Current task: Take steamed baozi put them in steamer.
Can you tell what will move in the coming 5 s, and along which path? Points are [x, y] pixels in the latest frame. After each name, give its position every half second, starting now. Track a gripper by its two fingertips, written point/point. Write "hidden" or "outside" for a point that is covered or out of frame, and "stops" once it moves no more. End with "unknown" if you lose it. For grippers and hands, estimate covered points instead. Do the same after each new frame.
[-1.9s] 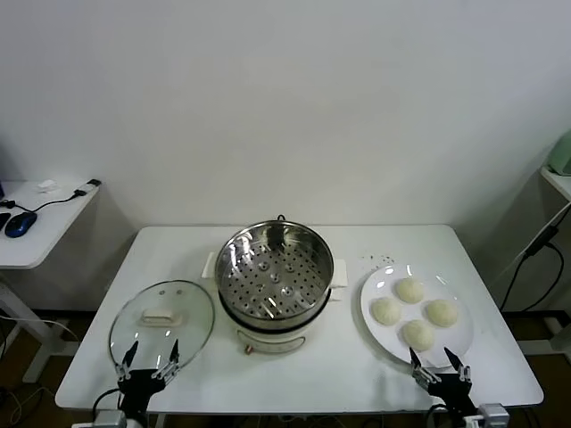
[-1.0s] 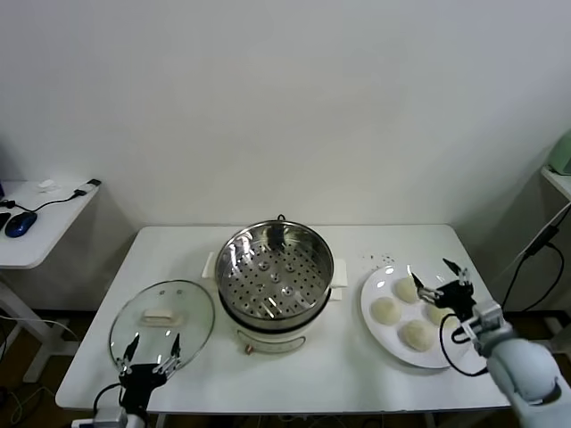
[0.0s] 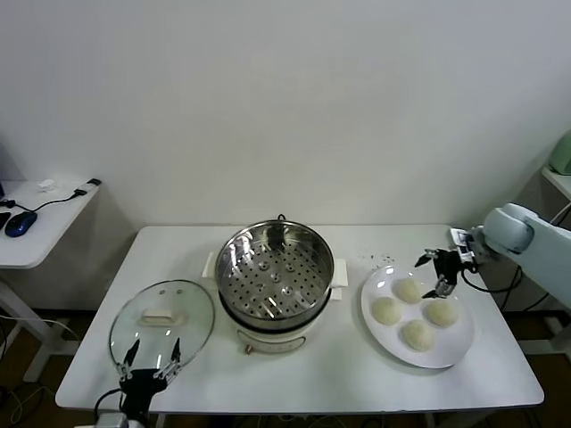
white steamed baozi: [410, 290] [410, 290] [409, 290] [403, 282] [382, 245] [343, 232] [302, 251] [288, 251] [282, 251] stops
robot's left gripper: [137, 339]/[177, 337] [140, 343]/[179, 341] [141, 344]/[180, 342] [143, 342]/[183, 340] [149, 339]/[188, 337] [153, 338]/[192, 337] [151, 340]/[190, 338] [151, 339]/[190, 337] [153, 337]/[192, 335] [154, 335]/[193, 334] [157, 334]/[196, 333]
robot's right gripper: [422, 273]/[431, 302] [418, 274]/[426, 302] [411, 278]/[418, 305] [406, 278]/[412, 298] [379, 223]/[391, 244] [309, 235]/[334, 250] [283, 250]/[308, 255] [272, 248]/[296, 253] [268, 239]/[298, 246] [293, 213]/[324, 227] [372, 229]/[395, 256]

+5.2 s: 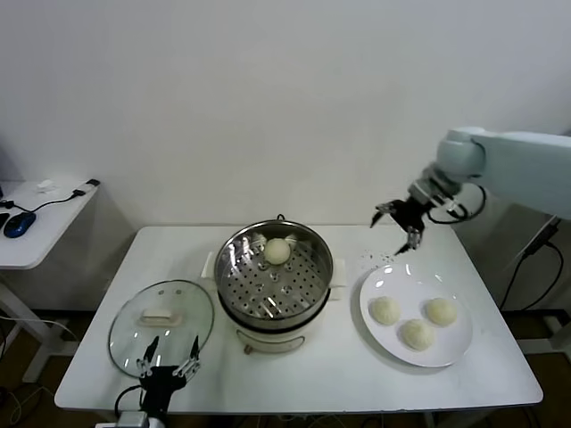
white steamed baozi: [385, 310] [385, 310] [385, 310] [384, 309] [385, 283] [328, 243] [273, 248] [252, 265] [246, 274] stops
robot's right gripper: [392, 248]/[409, 279] [397, 288]/[404, 319] [387, 297]/[391, 325] [385, 301]/[388, 320] [378, 253]/[381, 273] [307, 225]/[309, 247] [262, 247]/[265, 268] [251, 262]/[252, 282] [251, 256]/[254, 287] [314, 223]/[322, 254] [405, 270]/[417, 303]

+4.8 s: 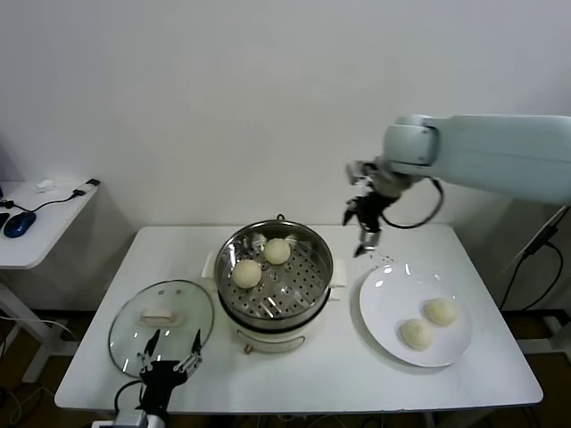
white steamed baozi: [418, 334] [418, 334] [418, 334] [404, 304] [389, 274] [361, 250] [288, 258] [272, 299] [269, 306] stops
robot's left gripper: [158, 327]/[197, 327] [157, 329]/[197, 329] [157, 331]/[196, 330] [156, 332]/[196, 332] [156, 333]/[196, 332] [155, 334]/[195, 334] [152, 338]/[192, 337] [151, 340]/[191, 338] [151, 340]/[192, 339] [154, 336]/[194, 335] [154, 336]/[194, 334]
robot's right gripper: [379, 245]/[390, 278] [419, 300]/[430, 333] [421, 317]/[429, 350] [415, 324]/[420, 348] [404, 294]/[411, 316] [329, 222]/[347, 242] [266, 275]/[292, 281] [263, 305]/[288, 307] [253, 304]/[289, 306] [275, 248]/[312, 260] [379, 223]/[400, 251]

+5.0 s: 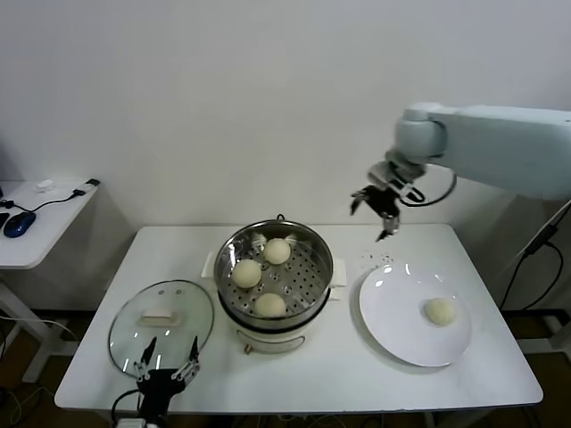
white steamed baozi: [441, 312] [441, 312] [441, 312] [439, 312] [410, 278] [381, 245] [321, 243] [303, 266] [303, 274] stops
robot's left gripper: [154, 336]/[194, 334] [152, 342]/[193, 340] [155, 345]/[195, 343] [154, 345]/[194, 343] [155, 343]/[196, 341] [158, 336]/[198, 335] [159, 332]/[199, 331] [161, 334]/[201, 333] [161, 332]/[202, 331] [162, 327]/[202, 328] [154, 314]/[195, 316]
robot's right gripper: [379, 223]/[400, 251] [428, 270]/[441, 300] [441, 293]/[451, 323] [440, 301]/[448, 325] [436, 288]/[443, 310] [376, 230]/[382, 254] [314, 241]/[318, 266] [311, 260]/[314, 284] [308, 259]/[311, 288] [301, 225]/[301, 255] [328, 150]/[310, 177]

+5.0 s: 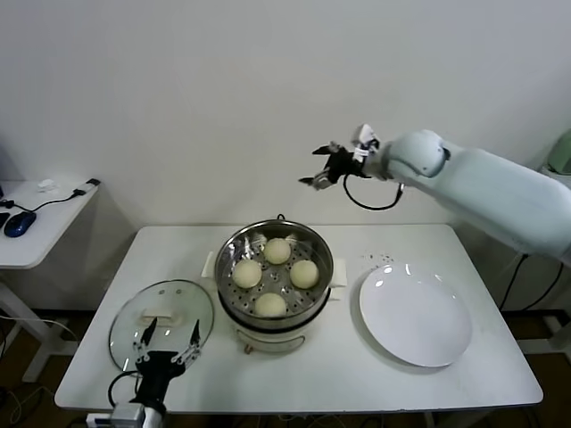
glass lid with white handle: [161, 328] [161, 328] [161, 328] [161, 328] [161, 328] [161, 328] [161, 328] [152, 317] [137, 300] [146, 278] [198, 263]
robot's left gripper: [154, 314]/[195, 316] [143, 302]/[185, 305] [127, 299]/[170, 304] [131, 302]/[158, 318] [142, 306]/[156, 324] [148, 296]/[156, 314] [150, 299]/[154, 310] [153, 304]/[153, 306] [131, 284]/[132, 286] [125, 240]/[127, 242] [184, 228]/[186, 231]
robot's right gripper: [328, 150]/[310, 177] [395, 173]/[365, 187] [426, 266]/[394, 270] [433, 312]/[400, 314] [434, 321]/[400, 323] [434, 326]/[399, 327] [430, 326]/[396, 328] [429, 328]/[395, 329] [433, 327]/[397, 329] [433, 330]/[397, 332] [428, 331]/[392, 334]

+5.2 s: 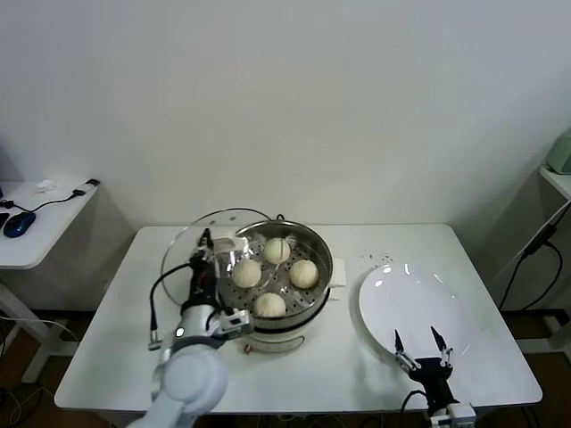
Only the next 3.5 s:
glass lid with white handle: [220, 260] [269, 262] [271, 266] stops
robot's left gripper: [207, 227]/[209, 230] [256, 229]/[257, 232] [267, 236]/[268, 239] [263, 239]/[263, 241] [268, 238]/[274, 252] [249, 237]/[277, 260] [166, 249]/[208, 255] [137, 290]/[176, 289]
robot's right gripper: [429, 329]/[392, 332] [436, 328]/[400, 330] [450, 329]/[412, 328] [453, 325]/[415, 324] [451, 324]/[414, 323] [443, 321]/[406, 322] [436, 318]/[400, 319] [435, 320]/[399, 321]

